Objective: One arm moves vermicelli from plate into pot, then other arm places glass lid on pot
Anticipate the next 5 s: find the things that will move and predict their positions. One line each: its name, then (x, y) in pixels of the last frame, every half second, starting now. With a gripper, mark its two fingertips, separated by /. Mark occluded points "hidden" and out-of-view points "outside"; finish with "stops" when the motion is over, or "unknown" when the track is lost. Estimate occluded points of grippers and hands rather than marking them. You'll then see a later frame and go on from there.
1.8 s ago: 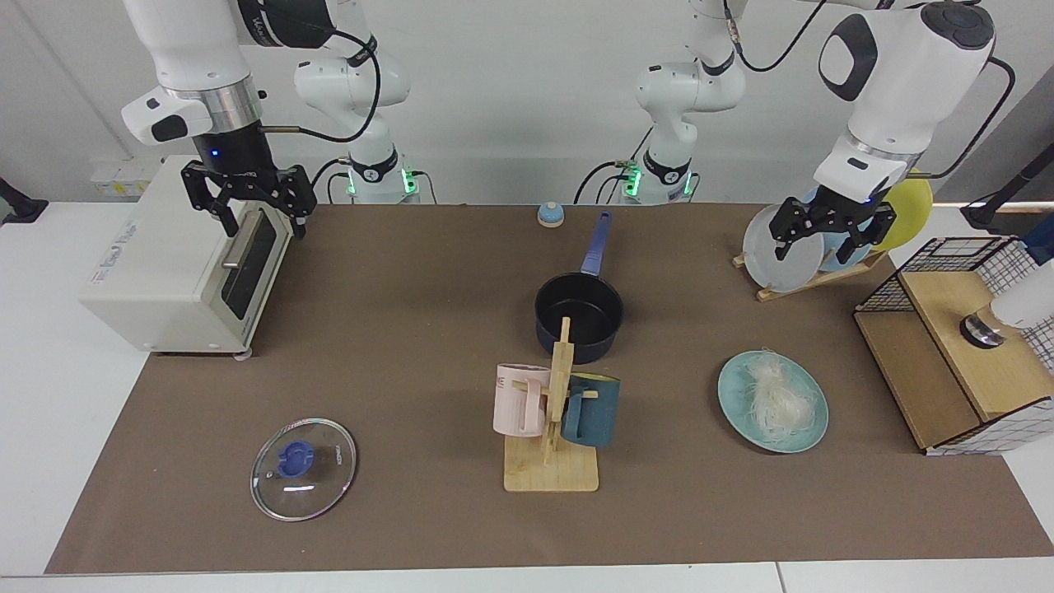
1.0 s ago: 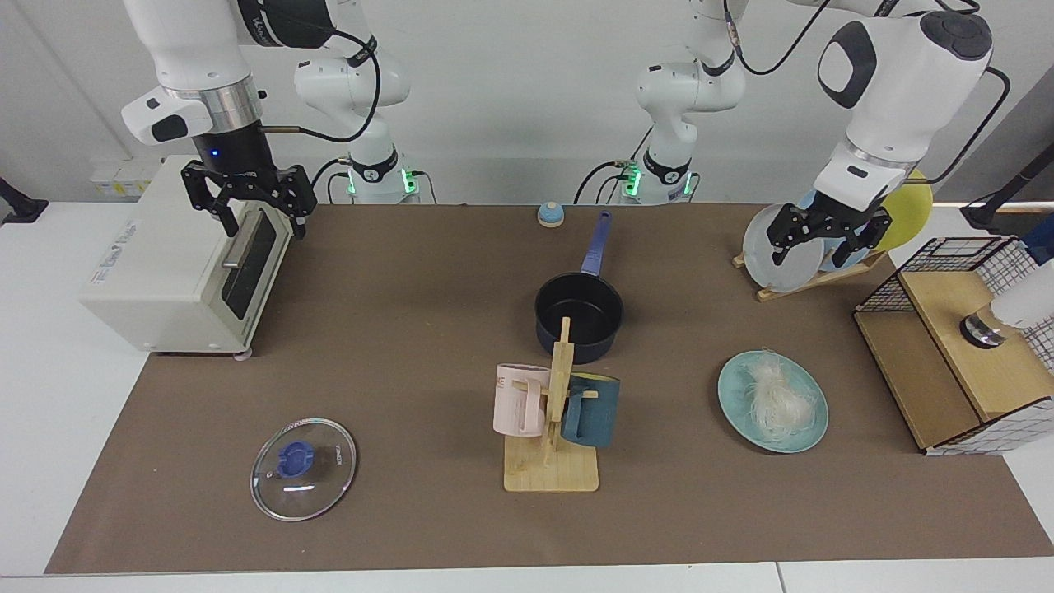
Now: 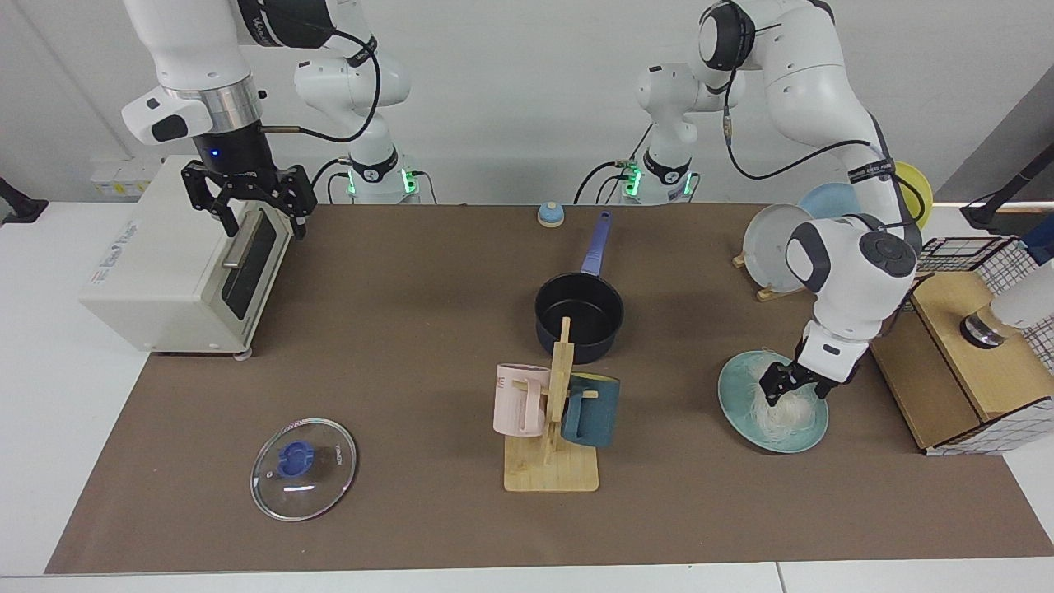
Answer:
white vermicelli bundle: (781, 404) (782, 405) (782, 405) (785, 403) (782, 371) (721, 346) (652, 317) (608, 307) (598, 319) (589, 321) (586, 320)
robot's left gripper: (771, 403)/(817, 396) (753, 406)/(795, 397) (754, 408)/(778, 403) (764, 399)/(785, 395) (744, 357)/(767, 353) (656, 326)/(679, 322) (594, 297)/(615, 293) (586, 315)/(607, 310) (576, 331)/(596, 326) (569, 330)/(611, 320) (665, 345)/(715, 337)

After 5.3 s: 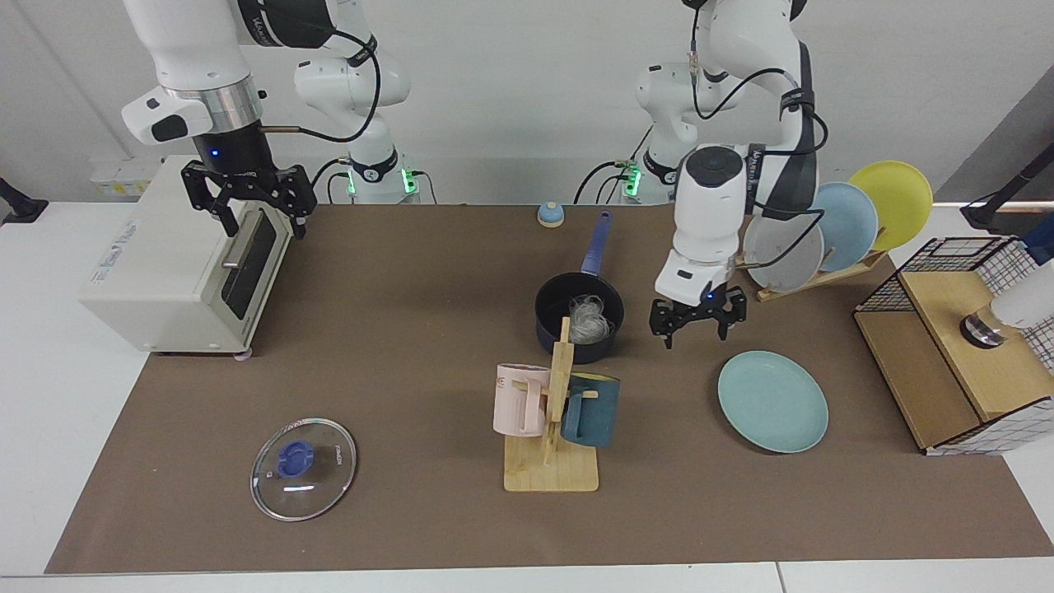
robot's left gripper: (728, 347)/(781, 342) (788, 338)/(839, 337) (797, 285)/(851, 283) (801, 259)/(856, 257) (797, 256)/(852, 255) stops
robot's right gripper: (239, 235)/(301, 239) (241, 235)/(304, 238) (240, 235)/(303, 238) (238, 234)/(299, 238) (229, 276)/(291, 281) (229, 342)/(290, 348) (249, 404)/(305, 409) (254, 432)/(310, 436) (264, 447)/(318, 449) (266, 452)/(318, 453) (282, 459)/(316, 459)

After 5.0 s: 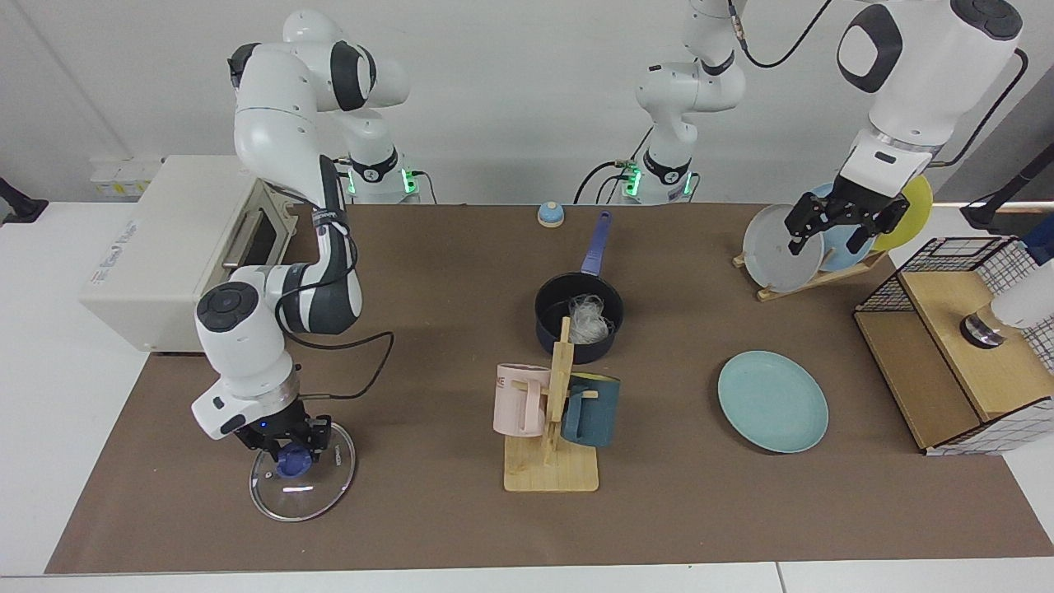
glass lid with blue knob: (303, 469) (303, 471) (295, 396) (327, 326) (408, 313) (457, 309) (560, 303) (572, 308) (581, 310) stops
robot's right gripper: (281, 459)/(316, 459) (283, 459)/(318, 459) (269, 349)/(307, 353) (353, 301)/(388, 308) (433, 283)/(467, 291) (504, 282)/(535, 289) (547, 291)/(577, 297) (557, 295)/(588, 300) (568, 295)/(597, 299) stops

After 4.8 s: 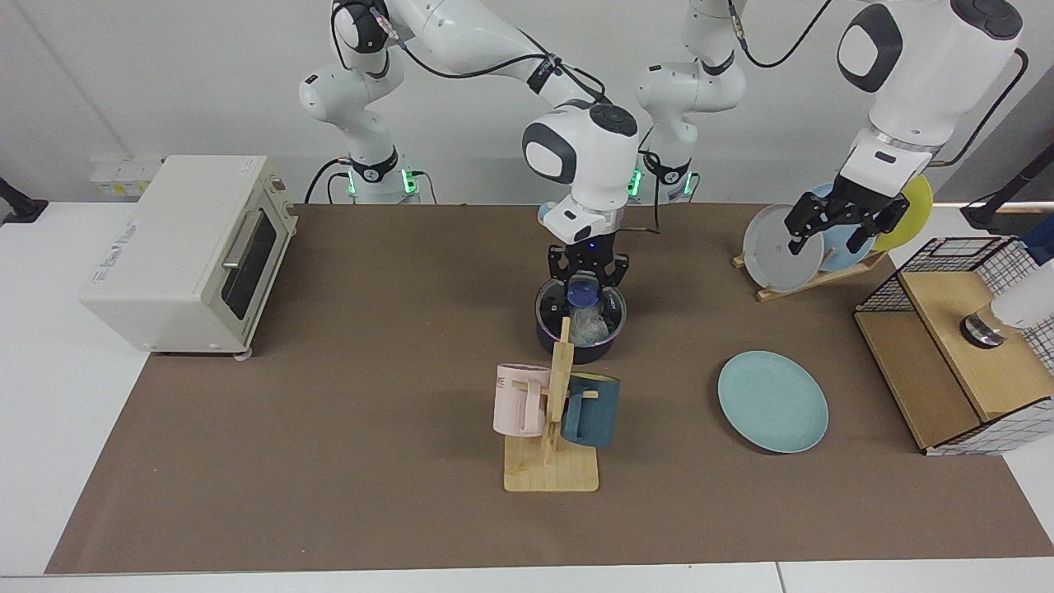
robot's right gripper: (567, 295)/(596, 299) (566, 294)/(595, 298) (564, 293)/(594, 298) (546, 289)/(593, 298) (407, 275)/(458, 291) (311, 280)/(364, 296) (268, 246)/(323, 258) (261, 235)/(317, 245) (248, 233)/(306, 243) stops

